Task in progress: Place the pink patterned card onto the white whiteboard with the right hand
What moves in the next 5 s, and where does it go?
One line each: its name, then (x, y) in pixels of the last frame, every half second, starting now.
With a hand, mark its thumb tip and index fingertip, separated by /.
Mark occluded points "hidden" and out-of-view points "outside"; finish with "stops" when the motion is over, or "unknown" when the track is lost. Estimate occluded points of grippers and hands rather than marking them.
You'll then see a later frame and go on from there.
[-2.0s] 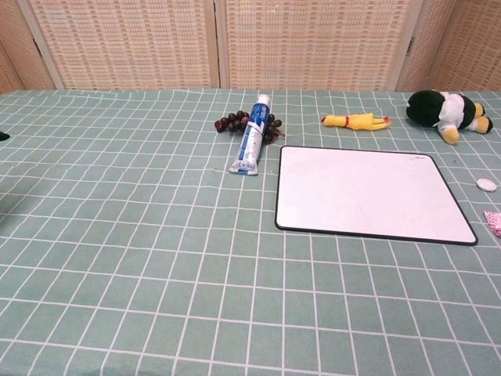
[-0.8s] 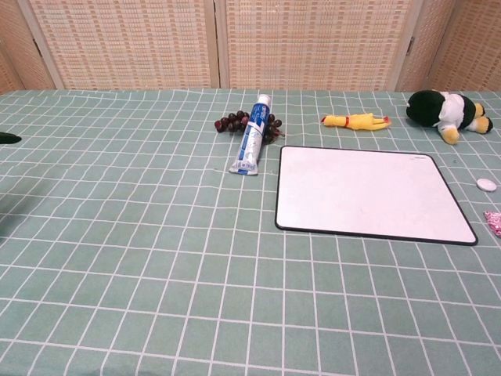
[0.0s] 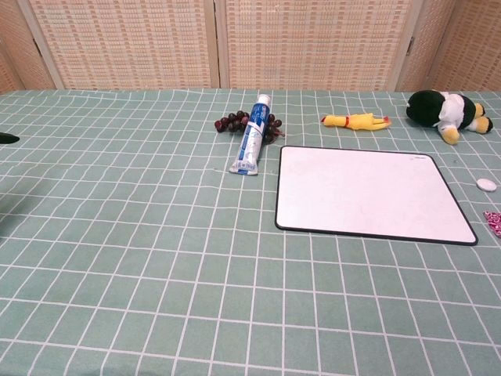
pink patterned card: (499, 224) (499, 224) (499, 224) (499, 224) (499, 224) (499, 224) (499, 222) (480, 183) (396, 177) (377, 185) (377, 185)
left robot hand: (0, 162)/(19, 139) (0, 163)/(20, 140) (0, 165)/(21, 142) (0, 166)/(22, 142) (0, 168)/(23, 144) (0, 170)/(24, 146) (0, 171)/(26, 147) (0, 169)/(23, 146) (0, 164)/(14, 141) (0, 165)/(14, 141) (0, 167)/(18, 144)
right robot hand: outside outside outside outside outside outside outside (499, 199)/(489, 169) (418, 195)/(407, 167) (414, 187)/(396, 152) (456, 179)/(431, 139)

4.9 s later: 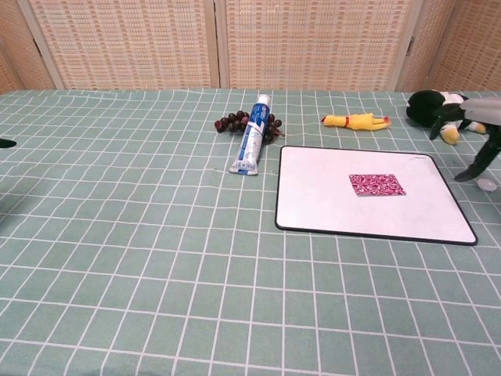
round white magnet: (486, 185) (486, 185) (486, 185) (486, 185) (486, 185) (486, 185) (486, 185) (486, 185) (484, 183) (445, 172) (395, 175)
right robot hand: (456, 179)/(431, 139) outside outside (499, 187)/(496, 164) (499, 190)/(488, 168) (499, 190)/(486, 171) (498, 190)/(486, 172) (493, 192)/(484, 176) (488, 191)/(482, 176) (449, 180)/(442, 165) (399, 182)/(393, 167)

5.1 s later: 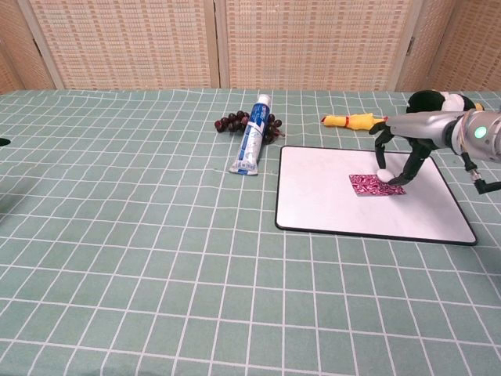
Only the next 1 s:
right robot hand: (389, 183)/(383, 168) (387, 183)/(379, 169) (405, 172)/(374, 110)

